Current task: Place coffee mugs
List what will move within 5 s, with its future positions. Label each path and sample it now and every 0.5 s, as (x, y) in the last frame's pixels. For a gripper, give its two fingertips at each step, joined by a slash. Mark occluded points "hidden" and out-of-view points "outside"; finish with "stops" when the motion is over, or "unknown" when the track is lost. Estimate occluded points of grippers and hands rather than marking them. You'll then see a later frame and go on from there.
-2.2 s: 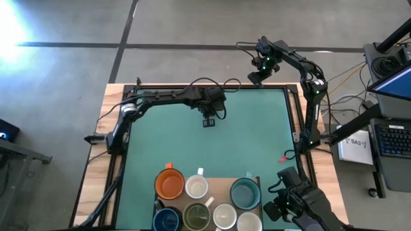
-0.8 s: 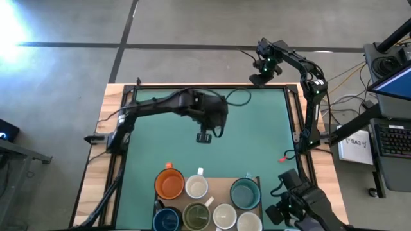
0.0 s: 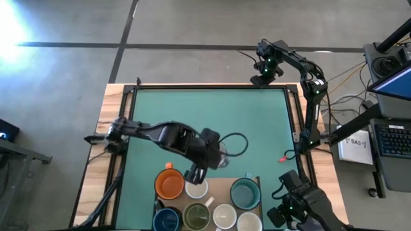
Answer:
white patterned mug: (218, 156) (216, 167) (215, 171) (216, 176) (218, 178) (218, 180) (219, 180) (219, 180) (219, 177) (215, 180) (215, 180)
plain white mug: (196, 185) (196, 185) (196, 185) (196, 188) (195, 189) (195, 189) (195, 189) (195, 189) (195, 189) (191, 194) (192, 194)
robot's left gripper: (214, 161)/(214, 161) (212, 175)/(212, 175) (210, 179)/(210, 179) (209, 184)/(209, 184) (211, 185)/(211, 186) (211, 188)/(211, 188) (212, 188)/(212, 189) (212, 188)/(212, 188) (213, 184)/(213, 185) (208, 188)/(208, 188) (209, 182)/(208, 182)
robot's right gripper: (261, 86)/(263, 85) (261, 86)/(263, 85) (264, 81)/(266, 80) (271, 75)/(273, 74) (270, 86)/(272, 85) (270, 91)/(272, 89) stops

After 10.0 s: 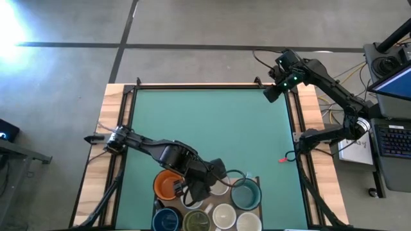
robot's left gripper: (210, 188)/(209, 189) (210, 191)/(209, 191) (210, 188)/(210, 189) (214, 169)/(213, 170) (213, 170)/(213, 171) (214, 174)/(214, 175) (214, 175)/(214, 175) (206, 177)/(205, 178) (191, 202)/(191, 202) (194, 221)/(194, 221) (194, 206)/(194, 206)

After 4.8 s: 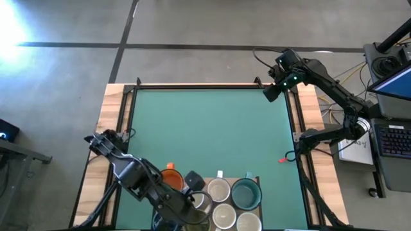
robot's left gripper: (200, 215)/(200, 215) (182, 187)/(182, 187) (153, 156)/(153, 156) (135, 132)/(135, 132) (148, 137)/(148, 137) (157, 140)/(157, 140) (160, 142)/(160, 142) stops
robot's right gripper: (267, 91)/(269, 89) (267, 91)/(269, 89) (267, 91)/(269, 89) (267, 91)/(269, 89) (267, 91)/(269, 89) (267, 91)/(269, 89) (267, 91)/(269, 89) (252, 80)/(253, 78) (263, 91)/(265, 90) (266, 99)/(268, 98) (269, 98)/(270, 97)

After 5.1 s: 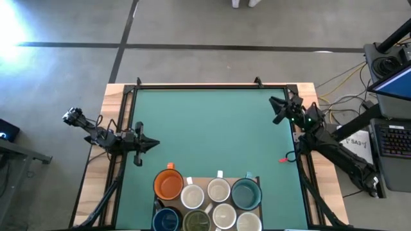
robot's left gripper: (160, 142)/(160, 142) (159, 139)/(159, 139) (153, 108)/(153, 108) (137, 94)/(137, 94) (118, 89)/(119, 89) stops
robot's right gripper: (268, 98)/(270, 97) (268, 99)/(269, 98) (268, 99)/(269, 98) (280, 92)/(282, 90) (286, 87)/(288, 86) stops

